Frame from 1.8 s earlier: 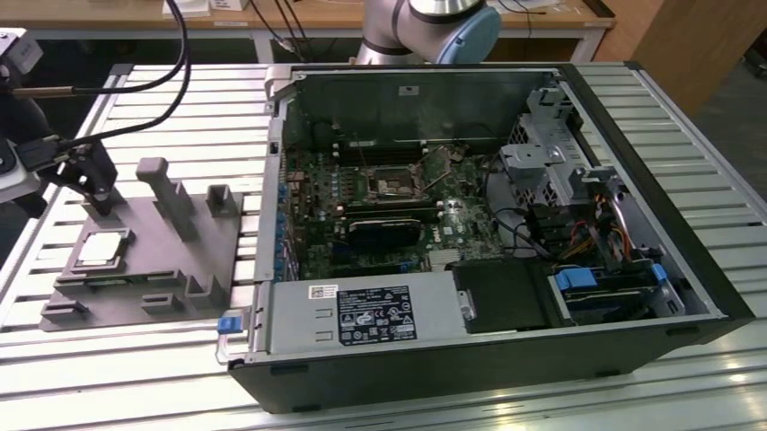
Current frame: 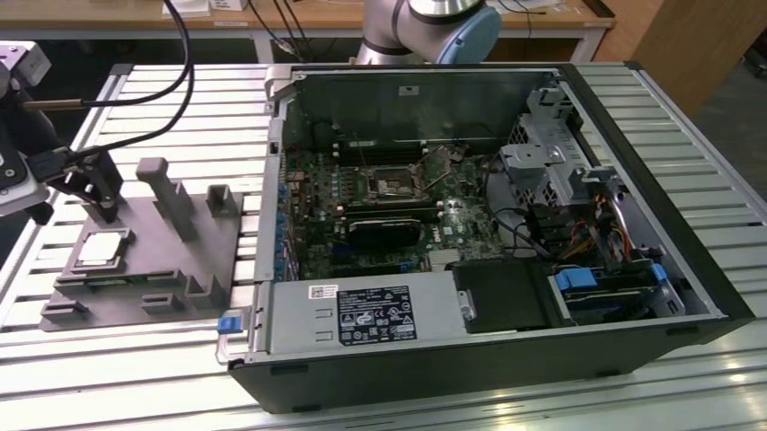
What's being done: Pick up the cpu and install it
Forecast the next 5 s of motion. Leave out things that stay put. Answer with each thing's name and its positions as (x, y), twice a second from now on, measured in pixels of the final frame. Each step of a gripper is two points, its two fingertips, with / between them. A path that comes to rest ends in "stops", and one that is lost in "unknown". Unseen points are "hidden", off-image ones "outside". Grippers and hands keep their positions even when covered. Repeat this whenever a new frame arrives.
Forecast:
gripper: (118, 226)/(59, 228) (119, 228)/(61, 230) (120, 230)/(63, 232) (122, 231)/(65, 234) (124, 233)/(67, 235) (125, 235)/(69, 237) (127, 237)/(71, 239) (128, 239)/(73, 241) (130, 242)/(75, 244) stops

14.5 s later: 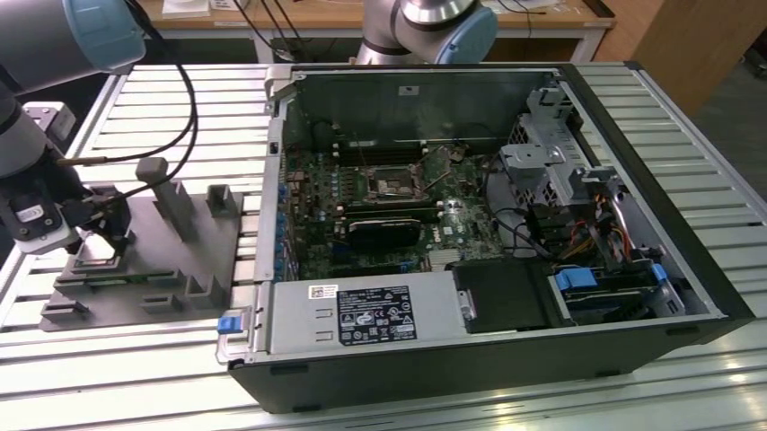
square silver CPU: (99, 247) (98, 246) (97, 245) (96, 244) (95, 243) (91, 241) (90, 239) (90, 239) (88, 238) (86, 235) (82, 232)
gripper: (126, 253)/(86, 255) (126, 253)/(86, 255) (124, 254)/(90, 255) (123, 253)/(89, 255) (120, 250)/(85, 251) (118, 248)/(84, 250) (117, 247)/(82, 248) (117, 247)/(82, 248) (116, 245)/(80, 247) (113, 242)/(77, 243) (110, 239)/(74, 241)

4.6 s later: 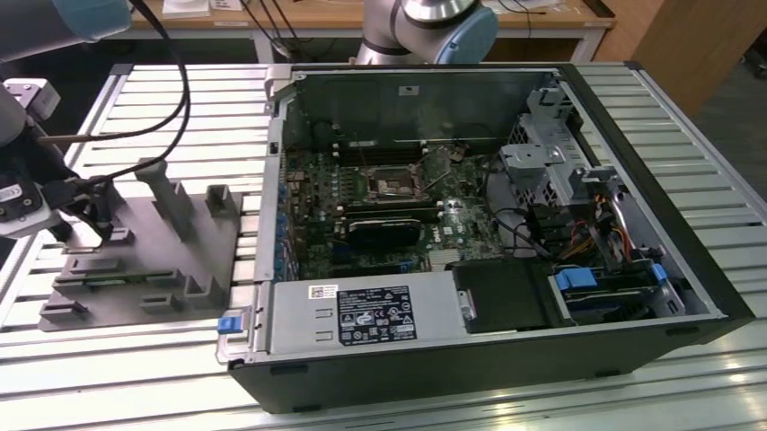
square silver CPU: (85, 235) (82, 231) (79, 229) (77, 226) (74, 224) (72, 221) (71, 219) (68, 217) (66, 214) (63, 211) (61, 209)
gripper: (112, 241)/(77, 243) (110, 239)/(74, 240) (108, 236)/(71, 238) (106, 234)/(69, 235) (104, 232)/(67, 233) (102, 230)/(65, 231) (100, 228)/(63, 229) (98, 225)/(60, 227) (96, 223)/(58, 224) (94, 221)/(55, 222) (92, 218)/(53, 220)

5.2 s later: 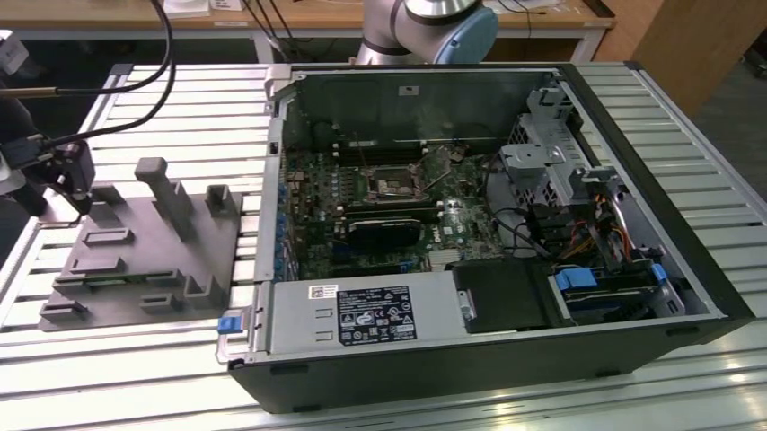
square silver CPU: (60, 208) (57, 206) (55, 203) (53, 201) (49, 199) (46, 196) (43, 193) (40, 190) (38, 187) stops
gripper: (91, 218)/(52, 219) (89, 215)/(49, 217) (87, 213)/(47, 214) (84, 211)/(44, 212) (82, 208)/(41, 209) (79, 205)/(38, 206) (76, 202)/(35, 203) (74, 199)/(32, 200) (72, 197)/(30, 198) stops

